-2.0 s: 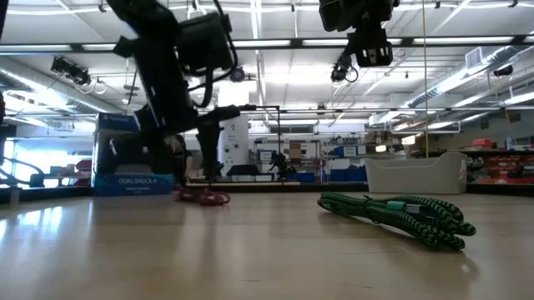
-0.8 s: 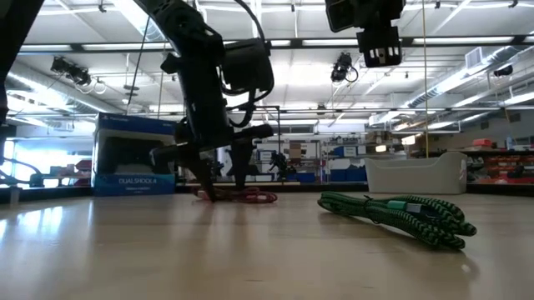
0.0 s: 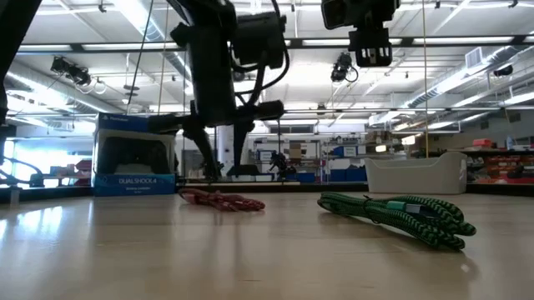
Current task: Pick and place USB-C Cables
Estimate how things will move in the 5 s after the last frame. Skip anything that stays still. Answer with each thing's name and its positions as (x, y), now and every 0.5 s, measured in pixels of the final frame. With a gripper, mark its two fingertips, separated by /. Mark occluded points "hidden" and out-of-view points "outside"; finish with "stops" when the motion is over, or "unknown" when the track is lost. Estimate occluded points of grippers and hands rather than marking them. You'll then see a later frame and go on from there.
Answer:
red braided cable bundle: (222, 201) (222, 201) (222, 201) (220, 200) (242, 176) (265, 136) (285, 88) (305, 40) (325, 60) (346, 79) (389, 95)
robot's left gripper: (218, 178)/(238, 175) (202, 180)/(231, 176) (196, 207)/(231, 203) (195, 217)/(227, 213) (230, 202)/(234, 201) (299, 69)/(301, 66) (312, 31)/(314, 28) (315, 27)/(317, 23) (301, 25)/(309, 8) (261, 11)/outside outside
robot's right gripper: (347, 24)/(351, 48) (348, 24)/(351, 48) (349, 24)/(352, 49) (357, 28)/(360, 52) (348, 40)/(353, 61) (315, 36)/(320, 53) (300, 14)/(304, 33) (287, 31)/(291, 42) (293, 48)/(294, 50) (313, 74)/(314, 75) (359, 102)/(360, 103)

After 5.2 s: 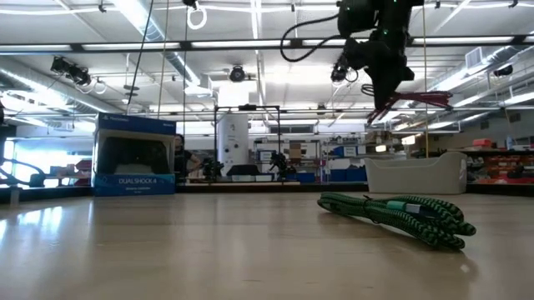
red braided cable bundle: (409, 101) (418, 110) (421, 135) (413, 161) (415, 173) stops
robot's left gripper: outside outside outside outside outside outside outside outside (236, 15)/outside (178, 35)/(191, 15) (131, 9)/outside
robot's right gripper: (378, 108)/(378, 108) (392, 114)/(392, 114) (398, 136)/(399, 135) (394, 142)/(398, 139) (400, 145)/(406, 142) (398, 144)/(405, 142) (386, 130)/(394, 129) (381, 113)/(388, 114) (370, 81)/(376, 90) (359, 19)/(366, 43) outside/(374, 22)

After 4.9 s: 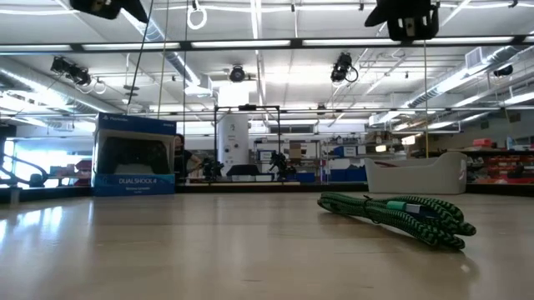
robot's left gripper: (143, 18)/outside outside outside (289, 7)/outside (276, 11)/outside (171, 5)/outside outside (174, 1)/outside (139, 27)/(155, 13) (152, 11)/outside outside
robot's right gripper: outside/(369, 26) outside outside outside outside/(481, 22) (445, 26)/(454, 77) (417, 32)/(430, 84) (391, 6)/(400, 65) (398, 115)/(422, 144) (383, 186)/(415, 208) (365, 232)/(394, 244)

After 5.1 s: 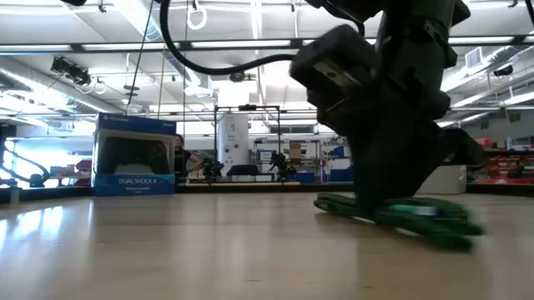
red braided cable bundle: hidden (415, 173) (415, 173) (415, 173) (415, 173) (415, 173) (413, 173) (406, 172) (368, 171) (321, 169) (306, 170)
green braided cable bundle: (400, 218) (416, 143) (413, 127) hidden hidden (416, 171) (415, 170) (409, 169) (372, 167) (327, 165) (311, 165)
white plastic bin: (416, 174) (416, 174) (416, 174) (416, 174) (416, 174) (416, 174) (414, 174) (408, 173) (369, 173) (323, 172) (307, 172)
robot's right gripper: (372, 225)/(392, 233) (408, 149)/(410, 149) (411, 127)/(411, 127) (411, 141)/(413, 139) (405, 144)/(411, 143) (400, 160)/(405, 159) (405, 176)/(410, 175) (405, 176)/(406, 176) (409, 156)/(409, 156) (351, 173)/(351, 173) (300, 174)/(300, 175)

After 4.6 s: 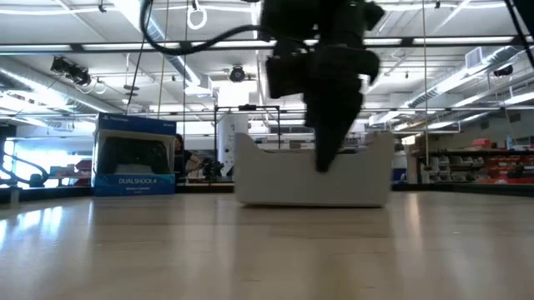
red braided cable bundle: (312, 169) (304, 170) (296, 171) (291, 172) stops
green braided cable bundle: (318, 164) (309, 165) (301, 167) (295, 167) stops
white plastic bin: (314, 172) (305, 173) (296, 174) (290, 174) stops
dark purple cable bundle: hidden hidden hidden hidden hidden hidden hidden hidden hidden (71, 142) (244, 50)
robot's left gripper: outside outside outside outside (46, 3)/outside outside outside outside outside (30, 143)/(38, 140) (252, 44)/(254, 41)
robot's right gripper: (327, 172)/(327, 172) (299, 175)/(299, 175) (299, 170)/(299, 171) (304, 105)/(304, 114) (344, 49)/(345, 61) (345, 43)/(345, 55) (372, 48)/(367, 59) (384, 27)/(382, 39) (382, 19)/(383, 33) (380, 17)/(382, 31) (386, 27)/(387, 39)

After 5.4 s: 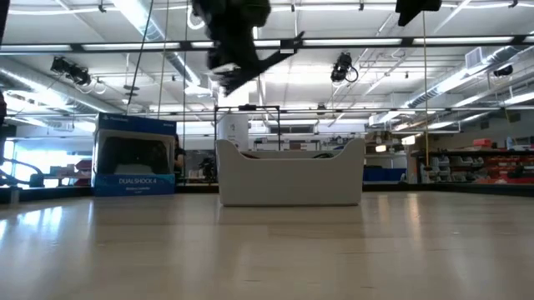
dark purple cable bundle: (257, 67) (279, 99) (278, 124) hidden hidden hidden hidden hidden hidden hidden hidden
robot's left gripper: (258, 70)/(258, 69) (276, 103)/(276, 102) (273, 133)/(272, 130) (291, 82)/(297, 70) outside outside outside outside outside (164, 22)/(164, 22) (156, 47)/(156, 47)
robot's right gripper: (399, 13)/(401, 26) (397, 16)/(402, 28) (389, 15)/(398, 27) (389, 15)/(396, 27) outside outside outside outside (395, 12)/(395, 12) (399, 37)/(399, 37) (409, 34)/(409, 34)

